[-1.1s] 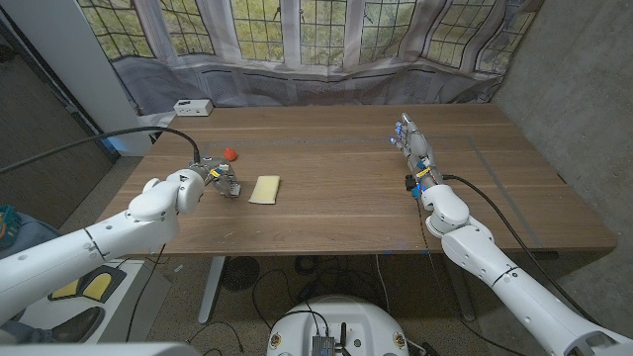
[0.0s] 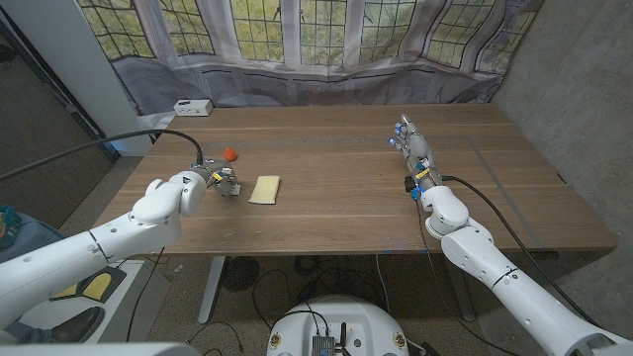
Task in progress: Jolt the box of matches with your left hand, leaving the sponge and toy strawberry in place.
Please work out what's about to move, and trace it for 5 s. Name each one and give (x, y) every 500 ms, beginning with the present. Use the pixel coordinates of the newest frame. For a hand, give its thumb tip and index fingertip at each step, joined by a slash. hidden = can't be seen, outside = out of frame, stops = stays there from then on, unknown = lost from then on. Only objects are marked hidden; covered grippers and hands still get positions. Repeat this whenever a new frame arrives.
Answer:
left robot hand: (228, 196)/(236, 184) (231, 195)/(238, 184) (233, 195)/(239, 183) (239, 188)/(238, 175) (246, 180)/(237, 164) (252, 168)/(239, 150) (259, 152)/(245, 139) (265, 132)/(255, 123) (268, 111)/(263, 110) (265, 97)/(267, 102) (261, 92)/(269, 98)
right robot hand: (403, 115)/(397, 126) (403, 115)/(397, 125) (403, 115)/(397, 125) (403, 115)/(397, 125) (403, 115)/(397, 124) (403, 114)/(397, 123) (406, 112)/(399, 119) (408, 111)/(400, 117) stops

